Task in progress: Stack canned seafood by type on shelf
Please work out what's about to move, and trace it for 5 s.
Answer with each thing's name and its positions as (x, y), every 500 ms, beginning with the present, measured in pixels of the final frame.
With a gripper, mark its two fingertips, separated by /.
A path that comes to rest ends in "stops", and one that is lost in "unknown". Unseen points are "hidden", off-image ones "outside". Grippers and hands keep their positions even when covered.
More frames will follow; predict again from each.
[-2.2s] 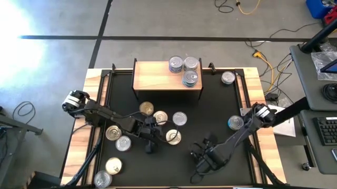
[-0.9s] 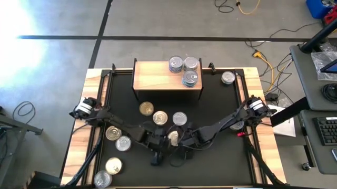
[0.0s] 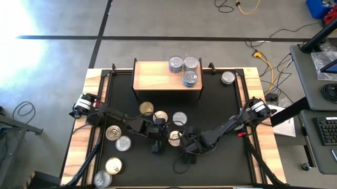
gold-lidded can with pink label: (175, 139) (175, 138) (174, 137) (172, 129) (169, 121) (167, 113) (166, 99) (167, 88) (172, 83) (173, 81) (174, 80)
left gripper: (171, 132)/(167, 145) (174, 131)/(171, 145) (176, 130)/(173, 144) (174, 122)/(171, 137) (171, 114)/(168, 129) (168, 107)/(165, 121) (167, 93)/(165, 107) (166, 82)/(166, 96) (171, 76)/(171, 90) (172, 74)/(173, 88) (173, 73)/(174, 88)
right gripper: (180, 134)/(183, 147) (176, 131)/(179, 145) (174, 130)/(177, 144) (177, 125)/(180, 140) (179, 121)/(182, 135) (182, 116)/(184, 130) (178, 104)/(180, 118) (174, 91)/(175, 104) (174, 77)/(174, 91) (174, 75)/(173, 89) (174, 74)/(173, 88)

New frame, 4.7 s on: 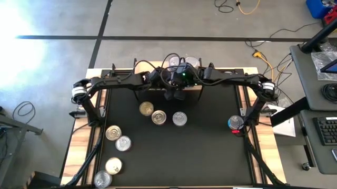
gold pull-tab can: (159, 118) (159, 118) (159, 118) (159, 118) (159, 118) (159, 118) (159, 118) (159, 118) (161, 125) (162, 133) (167, 143)
left gripper: (173, 74)/(174, 88) (172, 73)/(173, 88) (170, 72)/(171, 88) (168, 73)/(170, 88) (168, 73)/(170, 88) (166, 76)/(167, 91) (153, 92)/(152, 107) (136, 115)/(133, 130) (139, 120)/(135, 134) (142, 124)/(137, 137) (147, 132)/(141, 144)
right gripper: (174, 74)/(173, 88) (174, 74)/(173, 88) (176, 73)/(174, 87) (178, 71)/(175, 85) (176, 73)/(174, 87) (175, 74)/(173, 89) (171, 85)/(170, 99) (160, 110)/(162, 124) (160, 118)/(163, 132) (160, 126)/(164, 139) (163, 136)/(169, 149)

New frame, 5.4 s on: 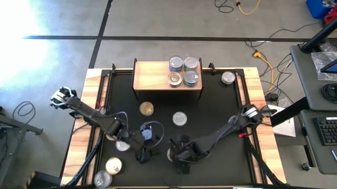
left gripper: (155, 141)/(148, 154) (157, 140)/(152, 153) (164, 148)/(158, 160) (168, 147)/(163, 160) (168, 148)/(162, 160) (168, 146)/(163, 160) (168, 146)/(162, 159) (167, 146)/(162, 159) (168, 146)/(162, 159) (169, 144)/(163, 158) (170, 143)/(164, 157)
right gripper: (171, 147)/(177, 160) (179, 152)/(185, 164) (175, 146)/(181, 160) (172, 145)/(177, 160) (175, 145)/(180, 160) (174, 145)/(176, 161) (175, 146)/(175, 163) (175, 146)/(173, 164) (174, 144)/(174, 161) (172, 143)/(175, 158) (172, 143)/(176, 157)

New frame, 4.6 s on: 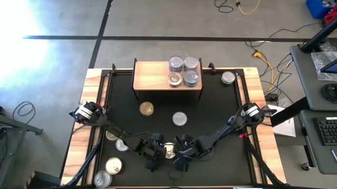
gold pull-tab can: (169, 150) (169, 150) (170, 152) (172, 152) (172, 139) (169, 110) (171, 92) (174, 79) (176, 76) stops
left gripper: (169, 144)/(163, 157) (170, 143)/(164, 157) (173, 145)/(167, 158) (175, 145)/(169, 159) (174, 133)/(169, 147) (170, 103)/(167, 118) (170, 85)/(170, 99) (173, 72)/(175, 86) (174, 69)/(177, 84) stops
right gripper: (172, 143)/(175, 157) (172, 143)/(176, 157) (172, 144)/(176, 157) (172, 144)/(177, 157) (183, 137)/(187, 151) (183, 119)/(186, 133) (182, 97)/(182, 110) (183, 73)/(180, 86) (181, 68)/(178, 80) (178, 69)/(175, 82) (178, 69)/(174, 82)

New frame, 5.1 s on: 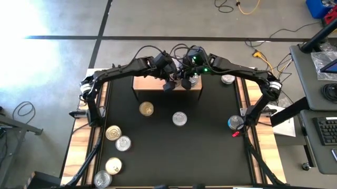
left gripper: (174, 69)/(177, 83) (174, 68)/(177, 83) (173, 68)/(177, 83) (169, 67)/(174, 82) (162, 66)/(169, 79) (167, 78)/(168, 94) (171, 90)/(167, 109) (178, 109)/(172, 125) (180, 129)/(172, 143) (173, 140)/(165, 153) (164, 141)/(158, 154)
right gripper: (177, 69)/(174, 82) (177, 69)/(174, 82) (177, 69)/(174, 82) (178, 69)/(175, 82) (178, 69)/(175, 82) (183, 76)/(179, 89) (189, 84)/(183, 95) (204, 107)/(198, 119) (208, 116)/(199, 128) (200, 114)/(191, 126) (187, 112)/(182, 122)

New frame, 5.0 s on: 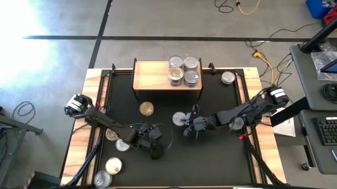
silver can: (180, 119) (179, 121) (180, 129) (180, 130) (177, 133) (173, 136) (174, 136) (175, 136) (174, 134) (172, 130) (167, 122)
left gripper: (164, 141)/(158, 154) (153, 134)/(147, 148) (158, 136)/(152, 149) (167, 138)/(160, 152) (172, 137)/(166, 151) (174, 134)/(170, 147) (174, 132)/(171, 146) (173, 129)/(174, 144) (172, 128)/(174, 142) (170, 123)/(172, 138) (165, 116)/(167, 130)
right gripper: (187, 112)/(182, 122) (182, 115)/(179, 128) (187, 119)/(184, 133) (188, 118)/(186, 132) (182, 122)/(183, 136) (175, 128)/(180, 141) (176, 128)/(181, 142) (176, 128)/(181, 141) (177, 127)/(181, 140) (178, 123)/(182, 138) (179, 118)/(181, 133)

